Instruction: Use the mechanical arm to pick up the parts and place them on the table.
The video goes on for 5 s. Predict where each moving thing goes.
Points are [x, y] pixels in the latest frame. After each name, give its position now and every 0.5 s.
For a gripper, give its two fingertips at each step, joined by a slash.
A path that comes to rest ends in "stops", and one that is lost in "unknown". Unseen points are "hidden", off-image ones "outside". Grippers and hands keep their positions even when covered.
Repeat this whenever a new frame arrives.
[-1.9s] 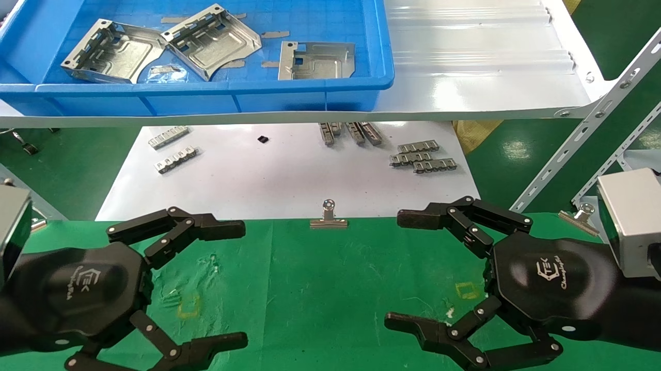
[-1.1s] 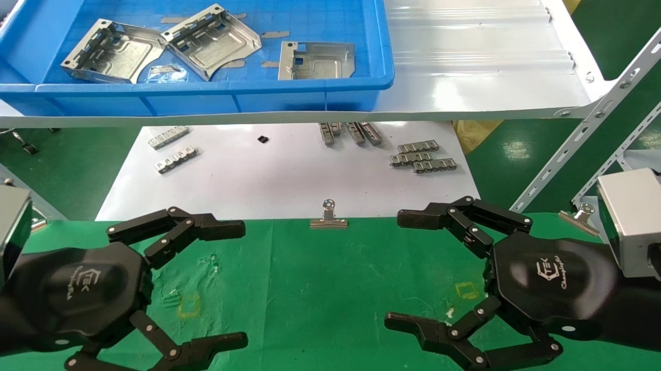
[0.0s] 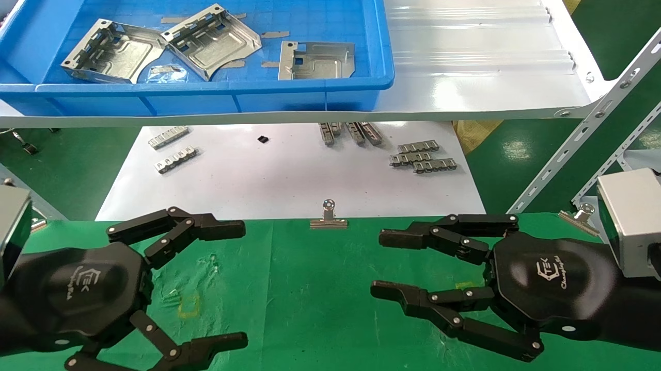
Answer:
silver metal bracket: [212, 42] [212, 42] [212, 42] [212, 42] [212, 42] [212, 42] [212, 42] [202, 40] [205, 24] [254, 56] [225, 152]
robot's left gripper: [233, 335]/[233, 243] [233, 335]/[233, 243] [233, 335]/[233, 243] [248, 256]/[239, 175] [284, 54]/[256, 5] [248, 15]/outside [225, 28]/[192, 3] [210, 28]/[191, 14] outside [264, 2]/outside [257, 143]/[256, 132]
robot's right gripper: [378, 295]/[383, 235] [374, 273]/[376, 252] [374, 265]/[374, 260] [374, 265]/[374, 260] [374, 272]/[376, 253] [377, 294]/[383, 236] [386, 315]/[393, 222] [390, 321]/[397, 219] stops

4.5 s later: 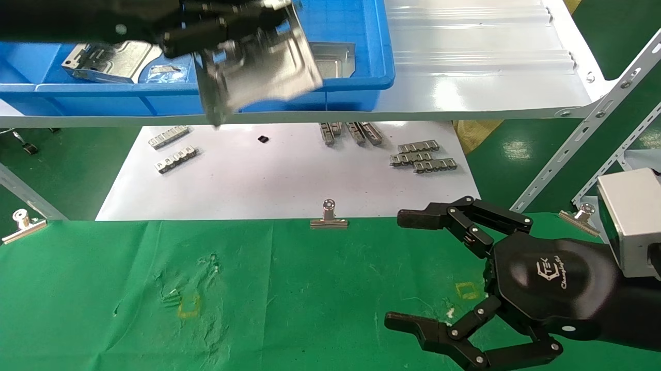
silver metal bracket: [254, 56] [225, 152] [197, 248] [180, 306] [182, 306] [174, 328] [171, 335] [170, 322] [168, 309] stops
robot's left gripper: [264, 2]/outside [257, 143]/[256, 132] [213, 262]/[214, 254] [200, 279]/[200, 272] [201, 281]/[201, 269] [198, 292]/[200, 263] [195, 299]/[199, 254] [189, 302]/[197, 253] [198, 291]/[203, 242] [203, 264]/[197, 216] [197, 252]/[187, 206]

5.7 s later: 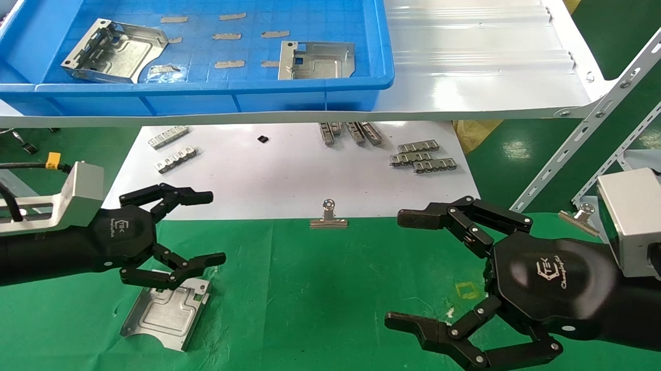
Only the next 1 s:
robot's left gripper: [217, 257]/[207, 206] [227, 266]/[219, 209] [232, 290]/[227, 219]

